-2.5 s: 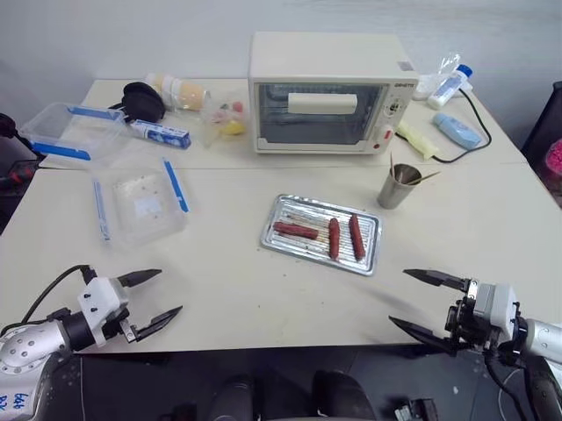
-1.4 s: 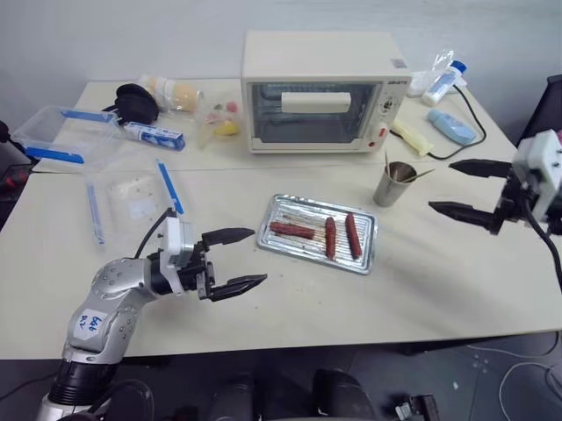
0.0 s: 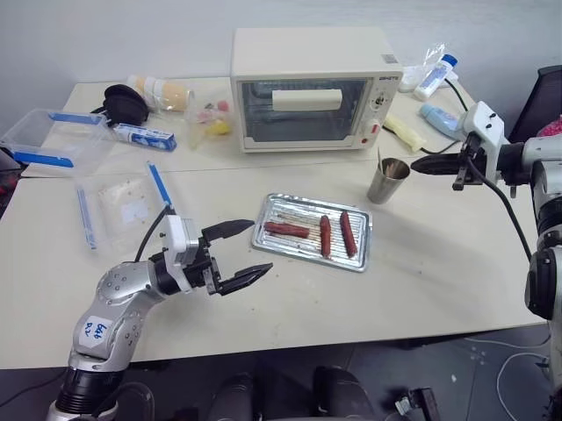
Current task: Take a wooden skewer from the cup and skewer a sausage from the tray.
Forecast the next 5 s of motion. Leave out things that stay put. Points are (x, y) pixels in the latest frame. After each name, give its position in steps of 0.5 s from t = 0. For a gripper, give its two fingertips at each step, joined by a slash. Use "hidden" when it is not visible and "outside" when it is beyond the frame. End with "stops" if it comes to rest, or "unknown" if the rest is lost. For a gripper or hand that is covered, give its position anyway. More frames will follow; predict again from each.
wooden skewer: (381, 172) (380, 172) (380, 172) (382, 168) (386, 170) (387, 170) (387, 169) (386, 168) (403, 168) (420, 167) (432, 143)
metal cup: (386, 182) (385, 181) (385, 181) (385, 181) (385, 181) (385, 181) (385, 181) (385, 181) (401, 181) (416, 182) (422, 178)
left gripper: (256, 222)/(273, 264) (257, 219)/(276, 260) (256, 221)/(274, 261) (255, 221)/(273, 261) (254, 221)/(273, 261) (254, 220)/(273, 261) (253, 219)/(273, 259) (252, 219)/(272, 259) (253, 215)/(273, 255) (254, 211)/(273, 252) (254, 210)/(274, 250)
right gripper: (410, 164)/(410, 168) (404, 155)/(398, 175) (388, 155)/(383, 175) (384, 160)/(382, 166) (384, 160)/(382, 171) (385, 160)/(382, 178) (382, 161)/(378, 182) (381, 164)/(378, 178) (401, 153)/(398, 163) (421, 141)/(419, 147) (439, 111)/(437, 115)

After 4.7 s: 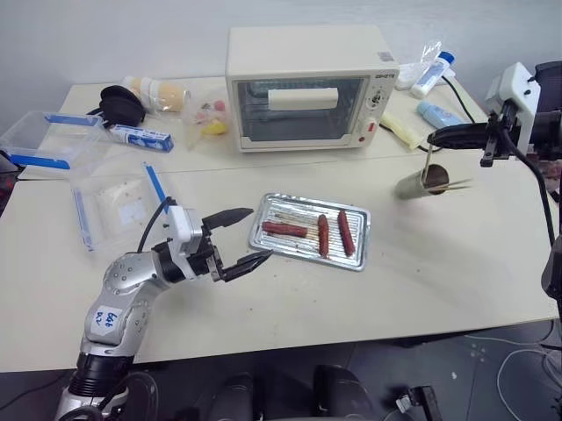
wooden skewer: (427, 167) (436, 125) (397, 117) (323, 153) (316, 162) (289, 177) (230, 209) (210, 223) (191, 238) (189, 236) (204, 246)
left gripper: (254, 210)/(273, 251) (255, 210)/(274, 249) (270, 192)/(292, 231) (298, 156)/(326, 193) (314, 148)/(334, 171) (300, 169)/(304, 174) (241, 201)/(245, 206) (222, 213)/(225, 218) (202, 225)/(205, 230) (201, 223)/(204, 227) (220, 236)/(223, 242)
right gripper: (429, 137)/(427, 141) (448, 90)/(446, 95) (423, 78)/(421, 83) (363, 112)/(360, 116) (358, 121)/(355, 126) (369, 160)/(363, 173) (402, 245)/(388, 274) (382, 236)/(363, 253) (361, 226)/(337, 233) (356, 222)/(341, 230) (340, 220)/(335, 230)

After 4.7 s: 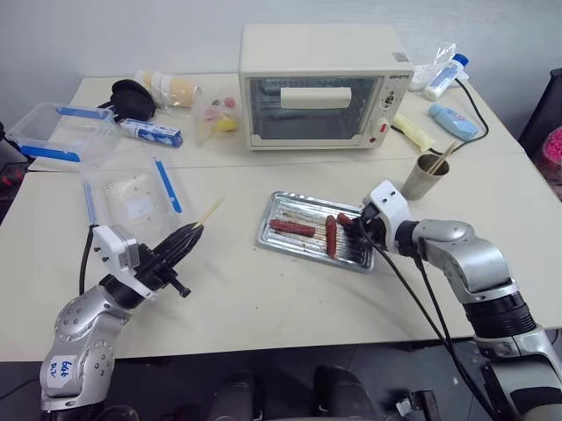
wooden skewer: (188, 235) (215, 253) (242, 266) (243, 261) (249, 259) (249, 261) (250, 261) (253, 257) (254, 256) (255, 256) (263, 253)
red sausage: (357, 229) (342, 228) (327, 241) (326, 244) (321, 250) (329, 245) stops
left gripper: (200, 223)/(204, 226) (233, 246)/(236, 252) (256, 259)/(257, 267) (256, 254)/(258, 261) (264, 253)/(266, 260) (262, 255)/(264, 262) (262, 255)/(263, 262) (264, 251)/(266, 259) (265, 251)/(267, 258) (266, 251)/(267, 258) (274, 248)/(275, 256)
right gripper: (354, 219)/(343, 228) (331, 221)/(329, 232) (313, 236)/(312, 248) (312, 239)/(311, 251) (306, 246)/(307, 258) (315, 241)/(315, 253) (322, 237)/(321, 249) (321, 238)/(320, 250) stops

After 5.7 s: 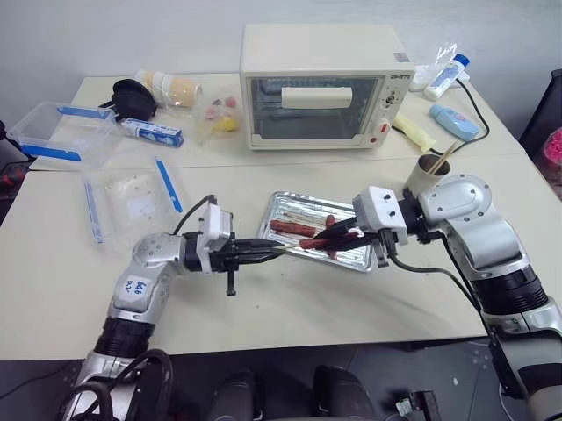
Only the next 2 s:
wooden skewer: (276, 248) (255, 253) (207, 243) (117, 191) (141, 213)
red sausage: (328, 240) (304, 242) (247, 224) (121, 153) (144, 186)
left gripper: (284, 244)/(286, 252) (263, 248)/(265, 255) (214, 240)/(218, 244) (111, 184)/(120, 181) (108, 182)/(132, 176)
right gripper: (314, 237)/(314, 248) (330, 228)/(333, 259) (351, 217)/(351, 265) (370, 203)/(349, 248) (361, 196)/(341, 248)

